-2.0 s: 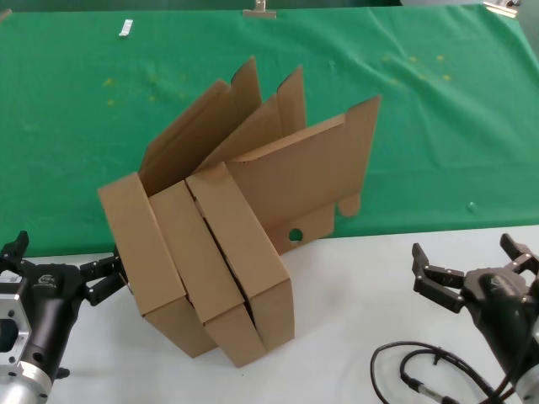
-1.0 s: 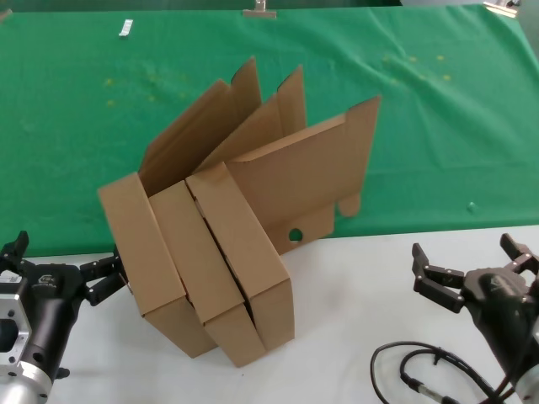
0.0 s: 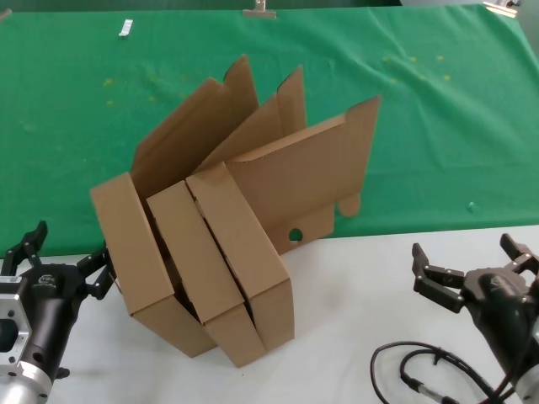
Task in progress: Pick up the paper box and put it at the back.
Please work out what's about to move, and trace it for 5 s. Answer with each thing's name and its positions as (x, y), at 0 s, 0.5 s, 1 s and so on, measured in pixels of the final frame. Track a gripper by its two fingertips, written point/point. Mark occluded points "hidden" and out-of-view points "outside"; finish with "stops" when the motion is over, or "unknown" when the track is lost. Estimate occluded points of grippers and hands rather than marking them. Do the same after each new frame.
brown cardboard box: (275, 210) (275, 210) (275, 210) (275, 210) (275, 210) (275, 210) (275, 210) (275, 210) (274, 207) (273, 200) (301, 202)
brown cardboard box: (231, 215) (231, 215) (231, 215) (231, 215) (231, 215) (231, 215) (231, 215) (231, 215) (231, 212) (230, 204) (231, 207)
robot's left gripper: (55, 245)/(120, 247) (72, 241)/(107, 242) (85, 240)/(96, 240) (88, 240)/(94, 240) (88, 240)/(94, 240) (88, 240)/(94, 240) (88, 240)/(94, 240) (88, 240)/(94, 240) (85, 240)/(96, 240) (73, 241)/(107, 242) (56, 245)/(119, 247)
robot's right gripper: (414, 253)/(501, 240) (414, 253)/(501, 240) (403, 265)/(487, 237) (372, 361)/(428, 297) outside/(361, 338) outside/(347, 340) (328, 347)/(336, 264) (295, 345)/(300, 265) (279, 334)/(284, 273) (270, 323)/(273, 286) (272, 305)/(272, 292)

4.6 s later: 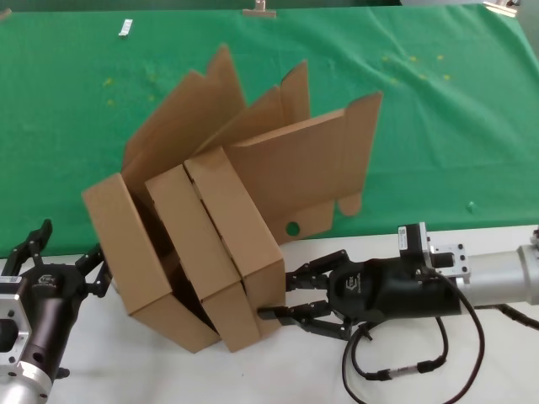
brown cardboard box: (273, 199) (307, 203) (350, 192) (421, 124) (493, 55) (481, 67) (470, 80) (459, 93) stops
robot's left gripper: (73, 241)/(107, 242) (52, 246)/(122, 248) (41, 250)/(129, 253) stops
robot's right gripper: (269, 319)/(272, 287) (274, 306)/(274, 295) (298, 311)/(299, 305) (367, 260)/(369, 253) (463, 164)/(466, 158) (507, 169)/(507, 163) (491, 169)/(491, 162) (486, 179)/(486, 160) (463, 152)/(480, 106) (420, 162)/(474, 118) (427, 192)/(503, 161)

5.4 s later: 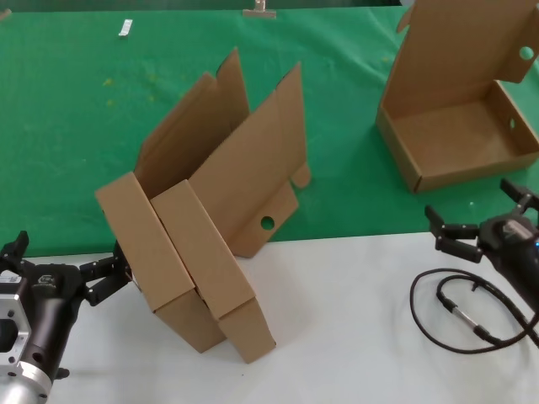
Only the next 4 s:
robot's right gripper: (427, 213)/(501, 184) (426, 234)/(502, 208) (424, 248)/(504, 226) (422, 256)/(505, 238) (419, 257)/(508, 245) stops

